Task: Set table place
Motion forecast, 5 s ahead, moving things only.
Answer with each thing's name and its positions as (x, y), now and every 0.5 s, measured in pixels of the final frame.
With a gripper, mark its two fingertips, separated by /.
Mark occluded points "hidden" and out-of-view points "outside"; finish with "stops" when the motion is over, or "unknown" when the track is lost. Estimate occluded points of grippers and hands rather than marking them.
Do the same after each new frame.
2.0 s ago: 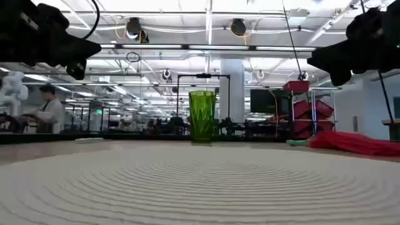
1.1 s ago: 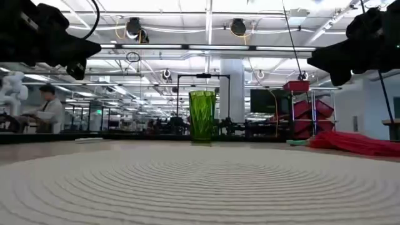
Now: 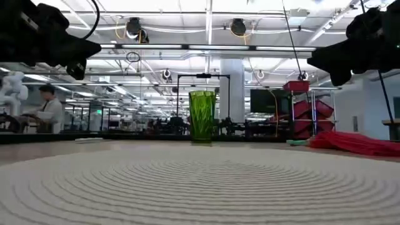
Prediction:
left gripper: (101, 46)/(100, 49) (101, 46)/(100, 49) (100, 43)/(99, 47) outside outside outside outside outside outside (107, 50)/(136, 55) (125, 79)/(148, 80)
right gripper: (308, 59)/(308, 63) (308, 59)/(308, 63) (315, 26)/(310, 36) outside outside outside outside outside outside (293, 25)/(299, 36) (308, 27)/(309, 43)

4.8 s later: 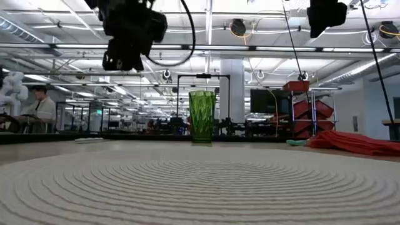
left gripper: (114, 66)/(141, 71) (142, 98)/(158, 93) (159, 129)/(169, 120) (160, 147)/(170, 141) (159, 147)/(168, 143) (158, 147)/(162, 147) (156, 141)/(160, 141) (170, 133)/(174, 132) (170, 131)/(175, 130) (148, 144)/(156, 142) (146, 148)/(157, 144)
right gripper: (309, 24)/(311, 38) (306, 31)/(305, 51) (302, 33)/(298, 58) (299, 29)/(295, 55) (299, 29)/(295, 55) (299, 30)/(295, 55) (299, 31)/(295, 56) (298, 34)/(293, 57) (298, 37)/(291, 58) (301, 45)/(298, 61) (306, 55)/(308, 66)

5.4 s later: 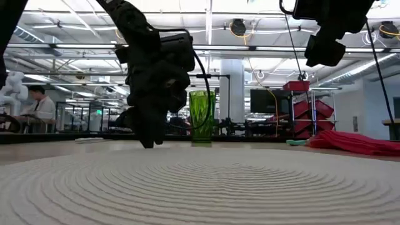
round woven cream placemat: (218, 179) (219, 159) (219, 170) (215, 165) (193, 151) (181, 146) (181, 149) (185, 154) stops
left gripper: (148, 148)/(159, 144) (154, 142)/(159, 141) (156, 141)/(161, 139) (167, 118)/(171, 116) (153, 113)/(156, 111) (145, 114)/(148, 113) (143, 115)/(148, 114) (143, 114)/(151, 113) (153, 77)/(160, 70) (118, 44)/(128, 43) (29, 44)/(49, 61)
right gripper: (306, 55)/(308, 66) (305, 54)/(306, 66) (304, 54)/(306, 66) (303, 53)/(302, 69) (303, 53)/(300, 70) (303, 53)/(300, 70) (303, 53)/(300, 70) (303, 53)/(300, 70) (302, 51)/(298, 68) (289, 47)/(288, 66) (265, 41)/(271, 63)

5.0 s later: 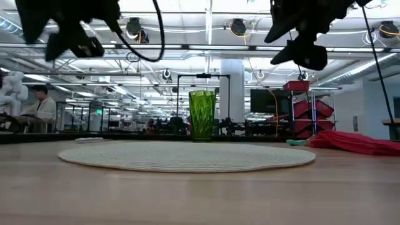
white patterned plate: hidden hidden hidden hidden hidden hidden hidden (12, 86) (66, 100) (132, 117) (199, 134)
left gripper: (29, 44)/(49, 61) (13, 66)/(22, 87) (0, 85)/(0, 110) (0, 94)/(0, 120) (0, 109)/(0, 128) (5, 112)/(5, 121) (18, 96)/(19, 104) (30, 80)/(32, 87) (71, 89)/(72, 96) (118, 106)/(118, 111) (166, 122)/(164, 126)
right gripper: (265, 41)/(271, 63) (249, 35)/(258, 63) (235, 31)/(246, 64) (236, 31)/(246, 64) (240, 30)/(248, 63) (242, 32)/(250, 66) (244, 36)/(252, 69) (246, 40)/(254, 72) (250, 40)/(256, 72) (253, 39)/(258, 70) (257, 38)/(260, 69)

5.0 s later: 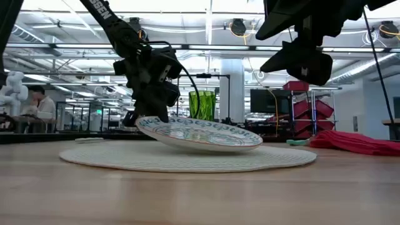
round woven cream placemat: (188, 156) (186, 156) (179, 154) stops
white patterned plate: (199, 134) (196, 136) (185, 141) stops
left gripper: (166, 122)/(164, 126) (164, 124)/(162, 128) (155, 133)/(152, 137) (157, 108)/(152, 116) (159, 83)/(152, 94) (142, 38)/(141, 53) (115, 18)/(118, 34) (125, 29)/(125, 45) (134, 40)/(131, 55) (126, 54)/(122, 67) (125, 57)/(120, 70)
right gripper: (257, 38)/(260, 69) (257, 38)/(260, 69) (257, 38)/(260, 69) (257, 37)/(261, 69) (258, 36)/(262, 69) (247, 32)/(252, 63) (221, 21)/(227, 49) (216, 41)/(221, 55) (212, 62)/(216, 60) (205, 82)/(209, 78) (203, 99)/(206, 96)

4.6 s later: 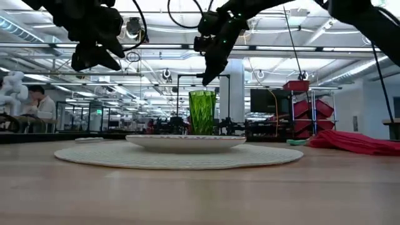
tall green glass: (202, 116) (204, 116) (212, 107) (222, 96) (230, 88) (227, 94) (225, 99) (222, 104) (223, 109) stops
left gripper: (124, 57)/(120, 70) (125, 57)/(121, 70) (127, 55)/(123, 68) (130, 52)/(126, 65) (130, 52)/(126, 64) (117, 60)/(113, 72) (113, 62)/(110, 74) stops
right gripper: (204, 86)/(207, 83) (203, 103)/(206, 99) (212, 96)/(215, 93) (223, 83)/(226, 80) (231, 74)/(234, 71) (227, 81)/(230, 78) (224, 87)/(227, 83) (221, 92)/(224, 89) (222, 92)/(225, 89) (224, 92)/(229, 89) (227, 65)/(232, 63)

